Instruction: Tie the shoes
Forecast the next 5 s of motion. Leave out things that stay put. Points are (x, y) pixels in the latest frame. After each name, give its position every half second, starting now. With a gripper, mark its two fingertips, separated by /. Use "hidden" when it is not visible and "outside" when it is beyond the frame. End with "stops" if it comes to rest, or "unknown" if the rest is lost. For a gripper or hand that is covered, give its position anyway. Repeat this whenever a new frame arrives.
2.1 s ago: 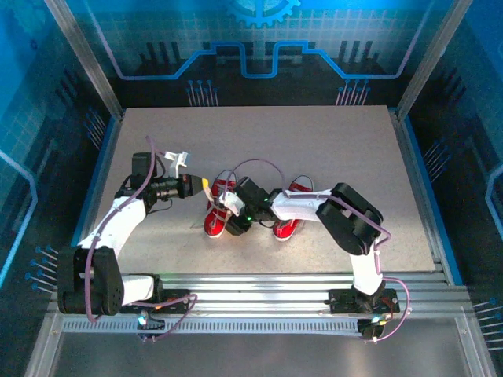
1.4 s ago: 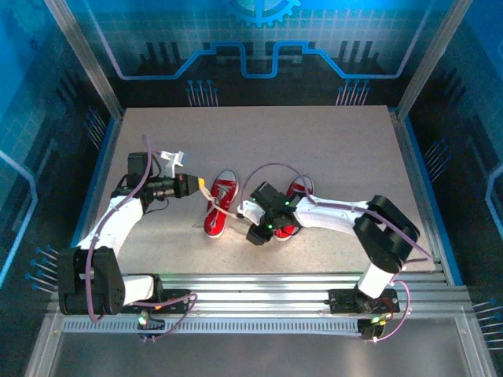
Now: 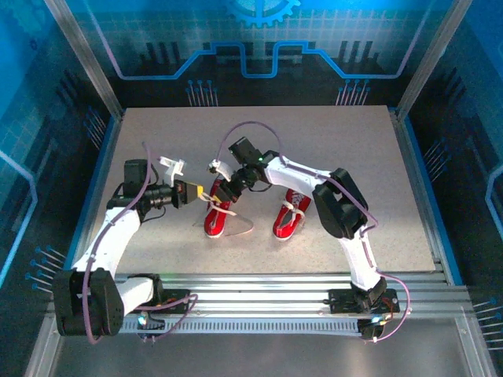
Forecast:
robot's left gripper: (201, 189)/(202, 189) (195, 191)/(195, 191) (185, 193)/(193, 194) (200, 184)/(209, 200) (214, 191)/(218, 212) (214, 196)/(216, 210) (214, 201)/(214, 204) (214, 203)/(214, 203) (216, 198)/(217, 199) stops

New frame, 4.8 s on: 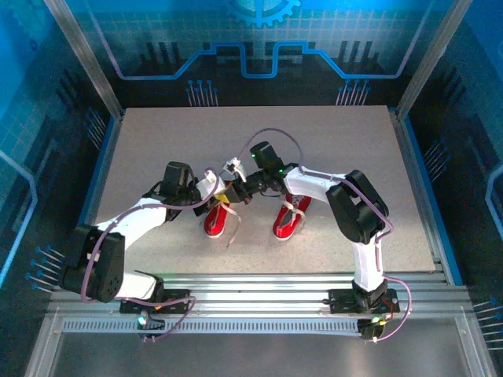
robot's right gripper: (221, 198)/(222, 198) (229, 185)/(230, 184) (226, 196)/(228, 195) (224, 197)/(226, 196) (222, 196)/(224, 196) (220, 197)/(223, 197) (220, 196)/(221, 196) (223, 194)/(223, 194) (223, 198)/(226, 197) (221, 202)/(223, 201) (222, 202)/(222, 201)

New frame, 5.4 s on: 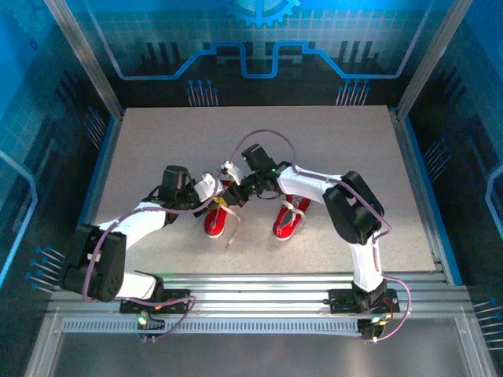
robot's left gripper: (214, 191)/(218, 199) (211, 188)/(216, 196) (216, 192)/(216, 194) (218, 194)/(218, 195) (218, 195)/(218, 195) (218, 196)/(218, 196) (218, 196)/(218, 196) (212, 192)/(218, 203) (189, 186)/(201, 202) (197, 204)/(205, 216) (205, 212)/(205, 212)
robot's right gripper: (221, 201)/(221, 201) (222, 203)/(222, 203) (220, 202)/(221, 201) (226, 186)/(230, 184) (220, 195)/(224, 193) (221, 198)/(225, 196) (222, 197)/(222, 197) (226, 195)/(226, 195) stops

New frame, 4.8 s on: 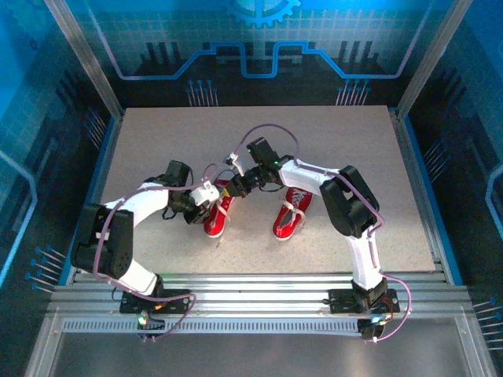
robot's left gripper: (204, 212)/(207, 217) (208, 200)/(208, 200) (220, 224)/(220, 224) (224, 222)/(225, 222) (213, 206)/(226, 205) (191, 187)/(202, 183) (203, 188)/(213, 184) (211, 192)/(217, 189) (214, 189)/(214, 189) (211, 184)/(211, 184) (197, 187)/(197, 187)
robot's right gripper: (224, 193)/(224, 193) (220, 185)/(220, 185) (216, 184)/(217, 184) (212, 181)/(212, 181) (218, 178)/(225, 172) (230, 225)/(237, 217) (226, 233)/(234, 225) (221, 231)/(227, 224) (227, 228)/(227, 228) (230, 228)/(230, 228) (232, 228)/(233, 228)

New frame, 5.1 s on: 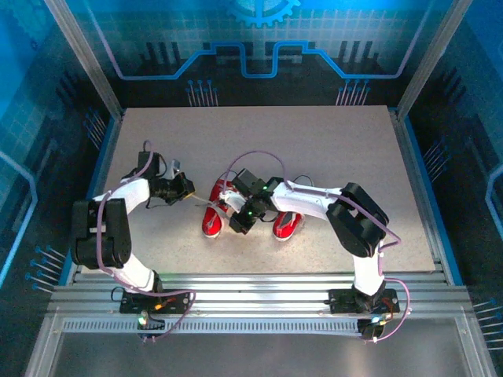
robot's left gripper: (195, 190)/(195, 190) (192, 196)/(192, 196) (189, 202)/(189, 201) (159, 161)/(171, 155) (154, 170)/(177, 163) (148, 189)/(173, 183) (167, 186)/(192, 188) (169, 182)/(194, 185) (167, 171)/(192, 173) stops
robot's right gripper: (234, 228)/(234, 228) (241, 223)/(241, 223) (244, 217)/(245, 217) (248, 188)/(260, 177) (300, 193)/(321, 181) (330, 203)/(358, 198) (334, 194)/(362, 192) (330, 187)/(358, 183) (330, 179)/(357, 175) (324, 173)/(350, 169) (324, 176)/(349, 171)

